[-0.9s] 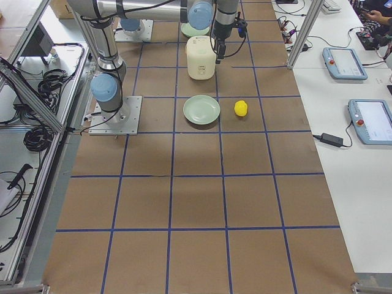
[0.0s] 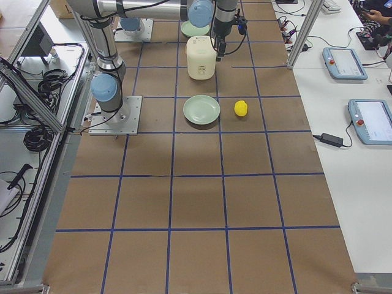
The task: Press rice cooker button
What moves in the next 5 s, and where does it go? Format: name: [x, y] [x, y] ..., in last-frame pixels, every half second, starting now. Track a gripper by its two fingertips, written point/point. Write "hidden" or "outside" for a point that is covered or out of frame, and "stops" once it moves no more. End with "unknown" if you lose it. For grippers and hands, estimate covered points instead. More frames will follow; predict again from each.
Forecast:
cream rice cooker lid: [202, 47] [202, 47] [202, 47] [202, 47] [202, 47] [202, 47] [202, 47] [202, 46] [202, 45] [202, 44] [201, 31]
robot gripper: [219, 61]/[219, 60] [213, 51]/[213, 50] [208, 45]/[208, 43] [206, 47]/[206, 46] [204, 50]/[204, 49] [203, 51]/[203, 50] [203, 52]/[203, 51] [203, 52]/[203, 51] [205, 50]/[205, 49] [207, 47]/[207, 46] [215, 39]/[215, 37]

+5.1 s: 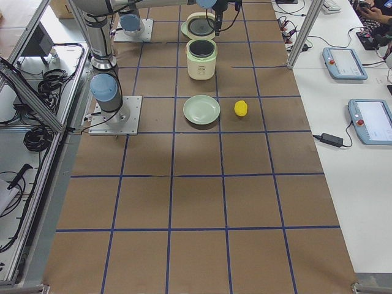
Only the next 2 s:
robot gripper: [217, 36]/[217, 34] [221, 43]/[221, 41] [225, 50]/[225, 49] [224, 53]/[224, 51] [224, 54]/[224, 53]

